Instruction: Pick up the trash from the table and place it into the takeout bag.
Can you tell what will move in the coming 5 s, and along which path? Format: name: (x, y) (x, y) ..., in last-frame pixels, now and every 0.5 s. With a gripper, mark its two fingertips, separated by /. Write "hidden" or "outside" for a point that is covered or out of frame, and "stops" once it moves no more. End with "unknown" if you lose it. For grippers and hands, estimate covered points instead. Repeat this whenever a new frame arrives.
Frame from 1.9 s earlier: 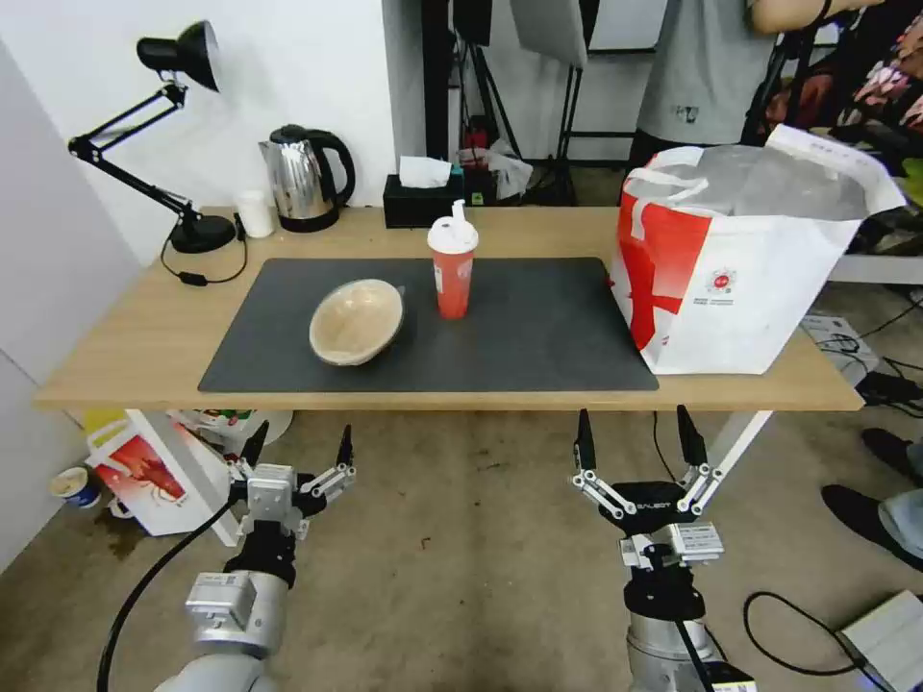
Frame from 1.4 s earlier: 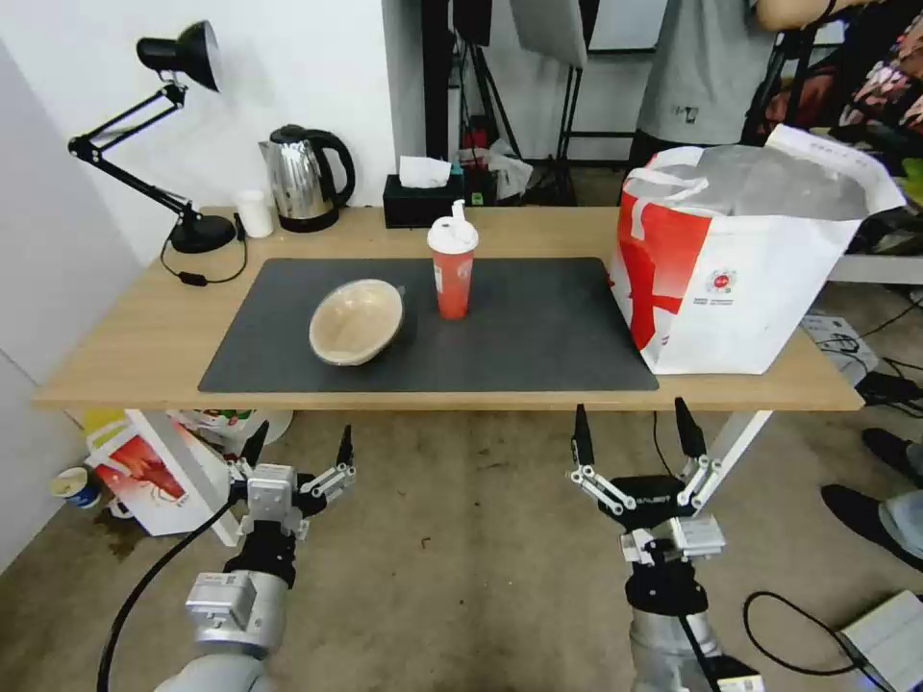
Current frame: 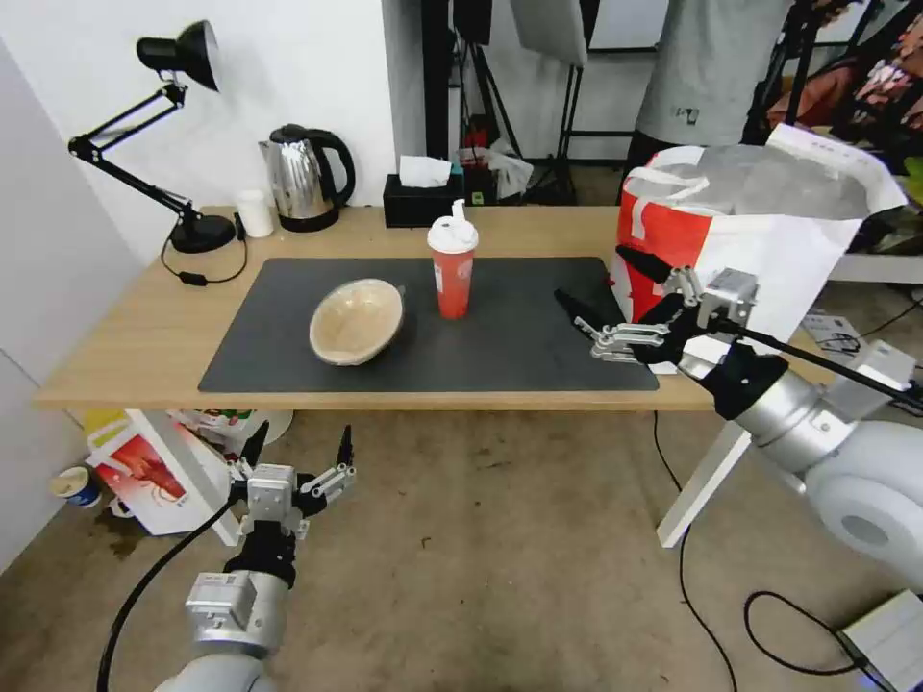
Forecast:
right gripper: (555, 290)/(617, 247) (534, 298)/(590, 258) (518, 299)/(569, 263) (501, 298)/(549, 267) (477, 292)/(524, 262) (459, 287)/(506, 259) stops

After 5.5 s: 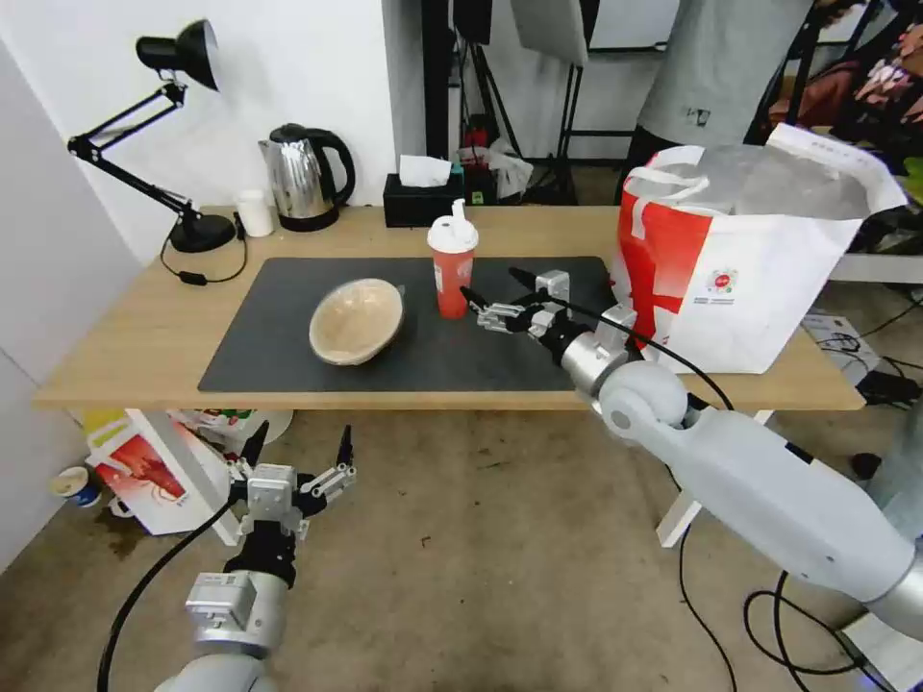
red drink cup with white lid: (453, 265) (453, 265) (453, 265) (453, 265) (453, 265) (453, 265) (453, 264) (453, 264) (456, 261) (462, 256) (467, 252)
right gripper: (460, 287)/(509, 268) (451, 285)/(498, 267) (438, 286)/(485, 269) (432, 283)/(478, 267) (431, 276)/(477, 263) (432, 274)/(478, 261) (433, 275)/(478, 262) (434, 275)/(479, 262) (440, 272)/(479, 261) (450, 267)/(479, 259) (457, 263)/(482, 256)

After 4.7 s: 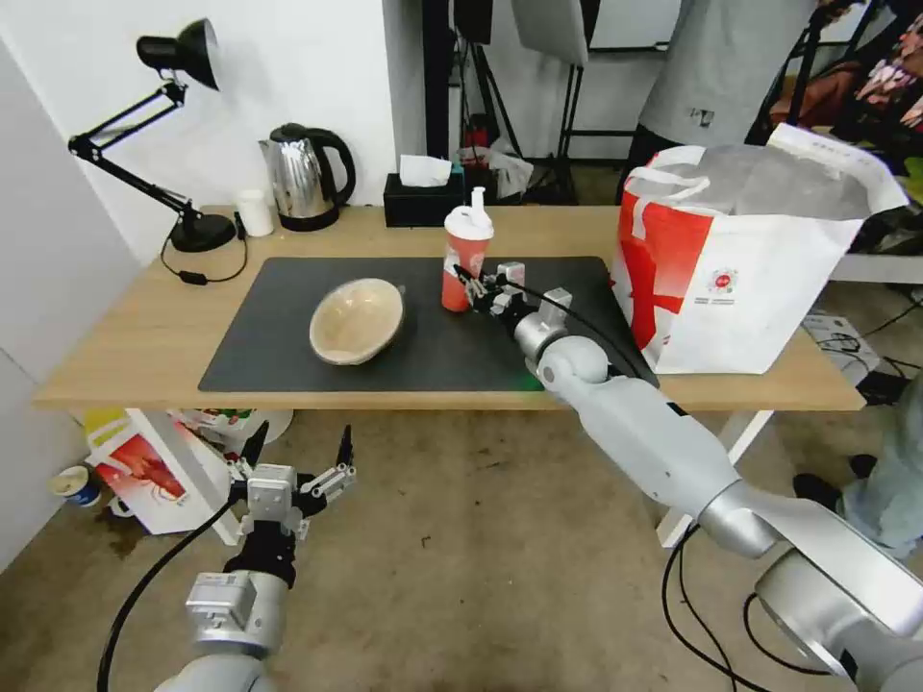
red drink cup with white lid: (464, 254) (469, 251) (472, 236) (480, 186) (504, 123) (578, 64) (671, 35) (764, 7) (768, 43) (755, 45) (758, 43)
right gripper: (454, 265)/(479, 258) (459, 261)/(484, 254) (463, 248)/(488, 240) (466, 201)/(496, 195) (488, 144)/(523, 138) (561, 83)/(600, 79) (658, 45)/(700, 43) (754, 7)/(800, 7) (748, 59)/(788, 54) (737, 60)/(774, 55) (740, 60)/(777, 54)

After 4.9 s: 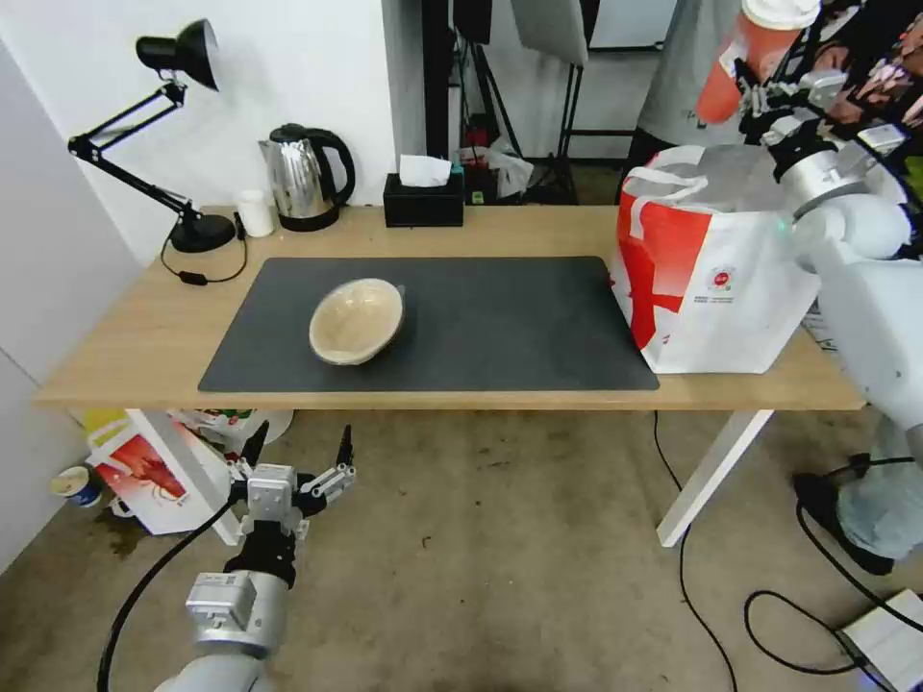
red drink cup with white lid: (754, 42) (773, 48) (730, 119) (695, 176) hidden hidden hidden hidden hidden hidden hidden
right gripper: (737, 59)/(774, 53) (751, 62)/(787, 56) (745, 73)/(795, 60) (741, 81)/(803, 63) (746, 77)/(807, 61) (766, 82)/(833, 67) (806, 110)/(891, 95) (796, 164)/(894, 152) (720, 240)/(820, 230) (645, 316)/(746, 308) (593, 373)/(691, 366)

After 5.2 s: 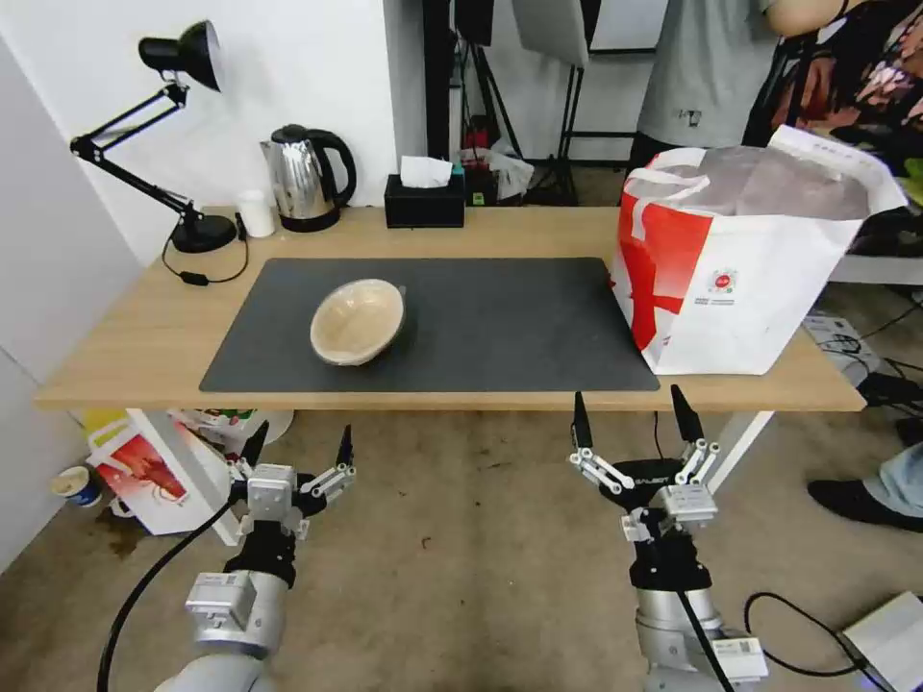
left gripper: (267, 421)/(348, 425) (267, 421)/(348, 425) (267, 421)/(348, 425) (267, 421)/(348, 425) (267, 421)/(348, 425) (267, 421)/(348, 425) (241, 420)/(325, 421) (208, 420)/(296, 417) (159, 424)/(251, 417) (88, 415)/(196, 404) (36, 326)/(182, 342)
right gripper: (578, 391)/(674, 385) (574, 421)/(668, 415) stops

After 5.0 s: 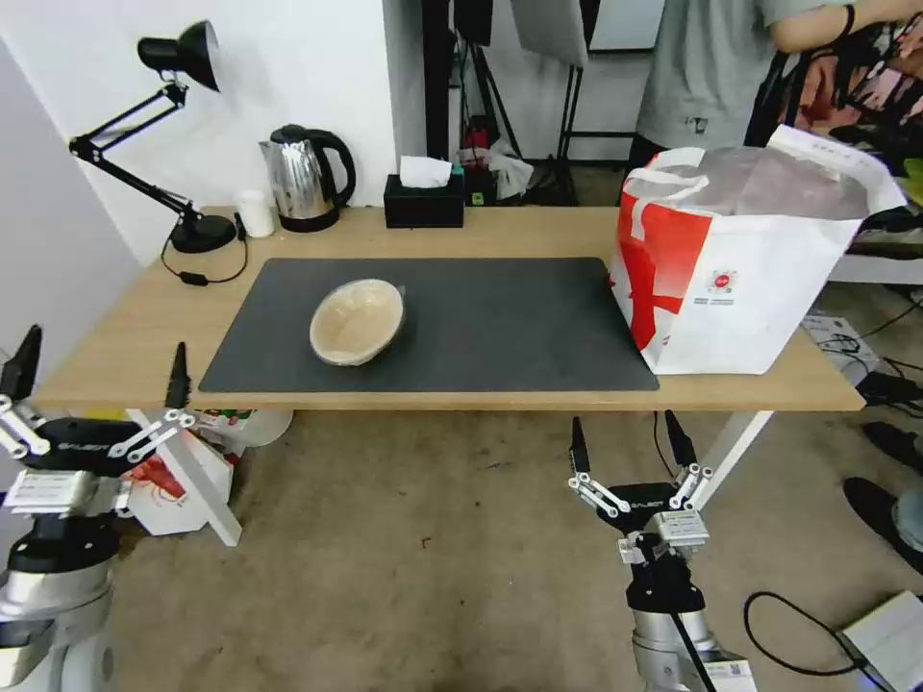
left gripper: (36, 326)/(182, 342) (95, 305)/(229, 334) (110, 280)/(239, 328) (130, 257)/(241, 321) (157, 239)/(247, 317) (202, 243)/(270, 323) (209, 236)/(280, 317) (201, 234)/(290, 314) (192, 232)/(299, 311) (212, 233)/(301, 314) (247, 227)/(299, 312)

